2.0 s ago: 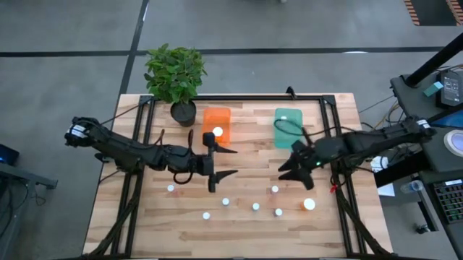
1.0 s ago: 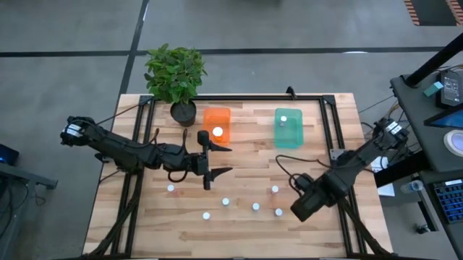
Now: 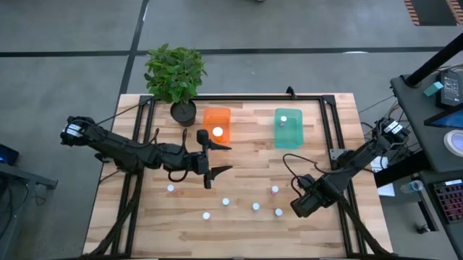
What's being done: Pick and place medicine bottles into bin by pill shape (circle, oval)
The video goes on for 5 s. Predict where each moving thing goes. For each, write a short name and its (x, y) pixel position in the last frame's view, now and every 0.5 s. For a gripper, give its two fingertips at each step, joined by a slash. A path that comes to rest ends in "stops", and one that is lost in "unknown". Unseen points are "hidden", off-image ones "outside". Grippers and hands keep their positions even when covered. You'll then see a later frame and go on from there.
orange pill bottle with white cap: hidden hidden hidden hidden hidden (276, 152) (240, 131) (220, 122) stops
robot's left gripper: (232, 149)/(233, 165) (232, 149)/(233, 165) (232, 149)/(233, 165) (232, 149)/(233, 165) (232, 149)/(233, 165) (233, 144)/(234, 160) (229, 134)/(231, 149) (219, 118)/(223, 131) (216, 115)/(221, 128) (217, 117)/(220, 125) (218, 116)/(221, 123)
robot's right gripper: (304, 210)/(319, 201) (304, 209)/(317, 202) (304, 210)/(313, 205) (305, 209)/(314, 204) (301, 186)/(310, 182) (275, 156)/(282, 149) (240, 135)/(244, 126) (221, 126)/(225, 118) (218, 128)/(221, 119) (218, 127)/(221, 119) (216, 124)/(219, 110)

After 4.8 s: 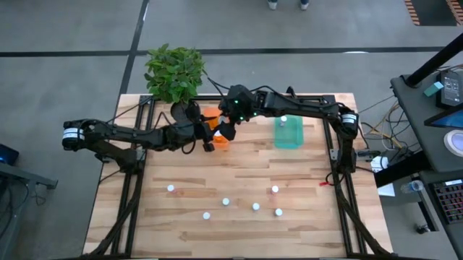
orange pill bottle with white cap: (216, 122) (219, 119) (220, 117) (221, 116) (221, 116) (223, 113) (224, 109) (220, 114) stops
robot's left gripper: (217, 117)/(220, 125) (218, 113)/(222, 120) (221, 111)/(225, 119) (222, 111)/(225, 119) (222, 111)/(226, 119) (220, 109)/(226, 121) (205, 107)/(212, 120) (201, 107)/(208, 120) stops
robot's right gripper: (216, 127)/(220, 116) (221, 119)/(222, 104) (230, 120)/(233, 104) (224, 122)/(228, 106) (220, 119)/(223, 107) (220, 119)/(223, 108) (224, 109)/(228, 101) (216, 115)/(220, 107) (217, 117)/(221, 110) stops

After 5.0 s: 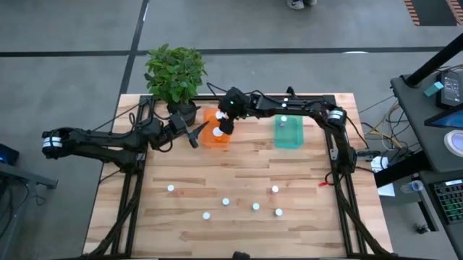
robot's left gripper: (201, 107)/(208, 120) (205, 112)/(210, 126) (210, 123)/(212, 138) (216, 126)/(217, 140) (230, 138)/(229, 152) (245, 159)/(248, 172) (245, 176)/(248, 191) (230, 203)/(231, 218) (229, 198)/(230, 212) stops
robot's right gripper: (219, 119)/(223, 109) (234, 145)/(235, 133) (260, 159)/(260, 146) (280, 156)/(281, 142) (286, 157)/(286, 143) (288, 156)/(288, 142) (287, 155)/(288, 140) stops

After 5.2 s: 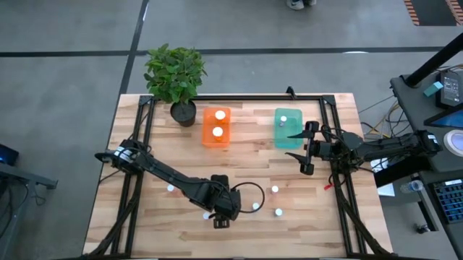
robot's left gripper: (229, 198)/(230, 212) (230, 197)/(230, 211) (228, 196)/(228, 210) (228, 197)/(228, 208) (228, 199)/(228, 206) (228, 200)/(228, 205) (230, 184)/(231, 189) (229, 151)/(231, 155) (221, 123)/(224, 127) (213, 113)/(216, 116) (211, 114)/(214, 117)

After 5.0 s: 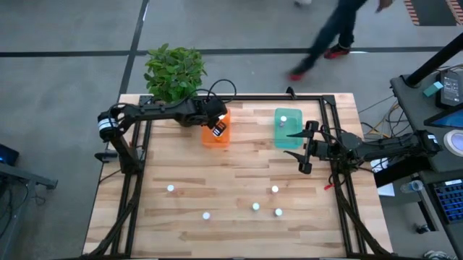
robot's left gripper: (211, 114)/(214, 117) (210, 116)/(213, 119) (208, 119)/(211, 122) (210, 118)/(213, 121) (211, 119)/(214, 122) (211, 119)/(215, 122) (211, 116)/(216, 121) (220, 122)/(224, 128) (239, 149)/(240, 158) (234, 151)/(235, 161) (227, 148)/(228, 157)
robot's right gripper: (285, 150)/(287, 136) (285, 150)/(287, 136) (285, 150)/(287, 136) (285, 150)/(287, 136) (285, 150)/(287, 136) (285, 150)/(287, 136) (285, 150)/(287, 136) (284, 151)/(285, 138) (281, 162)/(279, 151) (280, 182)/(282, 173) (278, 186)/(286, 179)

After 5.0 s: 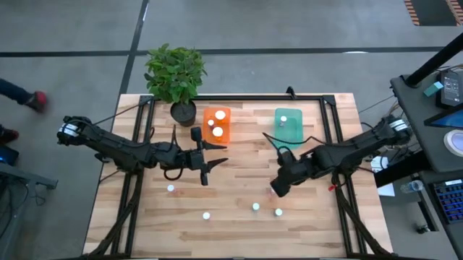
robot's left gripper: (227, 148)/(228, 157) (220, 141)/(223, 150) (216, 140)/(218, 149) stops
robot's right gripper: (278, 186)/(286, 179) (272, 193)/(282, 187) (272, 194)/(281, 187) (272, 193)/(279, 188) (272, 192)/(277, 189) (265, 183)/(269, 179) (265, 148)/(269, 144) (279, 125)/(282, 121) (285, 122)/(288, 118) (289, 123)/(292, 119) (289, 124)/(292, 121)

